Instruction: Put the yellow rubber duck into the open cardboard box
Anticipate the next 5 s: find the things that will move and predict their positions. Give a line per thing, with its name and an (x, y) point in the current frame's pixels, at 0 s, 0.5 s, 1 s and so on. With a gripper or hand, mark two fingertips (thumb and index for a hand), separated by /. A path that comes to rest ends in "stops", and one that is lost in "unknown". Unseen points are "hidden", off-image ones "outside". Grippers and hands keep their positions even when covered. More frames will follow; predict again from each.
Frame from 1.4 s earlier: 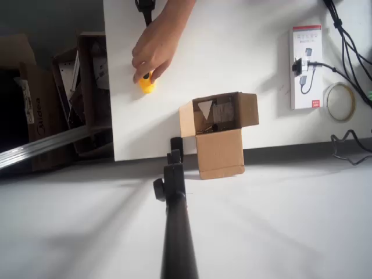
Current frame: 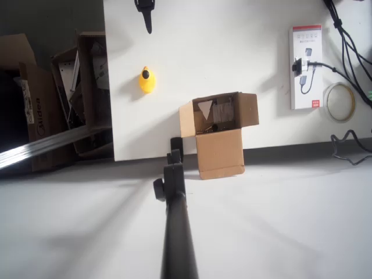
black robot gripper: (150, 33)/(149, 31) (149, 34)/(148, 32) (148, 34)/(147, 32) (143, 40)/(143, 38) (133, 67)/(133, 65) (128, 87)/(128, 85) (135, 92)/(135, 85) (143, 88)/(142, 77) (147, 87)/(145, 74) (147, 84)/(146, 75) (146, 82)/(145, 76)

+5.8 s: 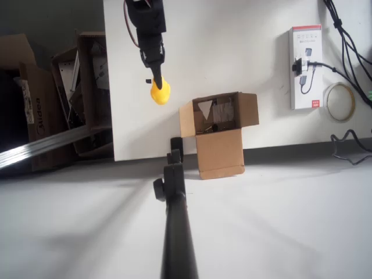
yellow rubber duck: (160, 90) (188, 101) (202, 103) (207, 107) (205, 116) (202, 121) stops
black robot gripper: (160, 89)/(159, 84) (189, 99)/(187, 94) (203, 101)/(202, 96) (208, 105)/(207, 100) (211, 110)/(207, 100) (204, 98)/(201, 91) (188, 68)/(187, 65) outside outside (139, 14)/(138, 12) (143, 29)/(142, 27)

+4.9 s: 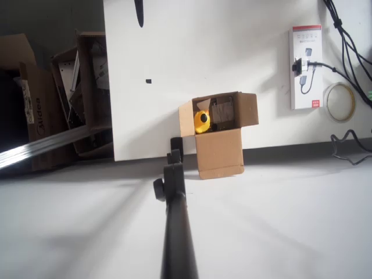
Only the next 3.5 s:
yellow rubber duck: (202, 121) (202, 121) (202, 121) (202, 121) (207, 118) (220, 111) stops
black robot gripper: (142, 27)/(141, 25) (146, 34)/(146, 33) stops
human hand: outside outside outside (244, 51)/(240, 60) (218, 117)/(207, 122) (228, 108)/(219, 113) (295, 21)/(290, 30) outside

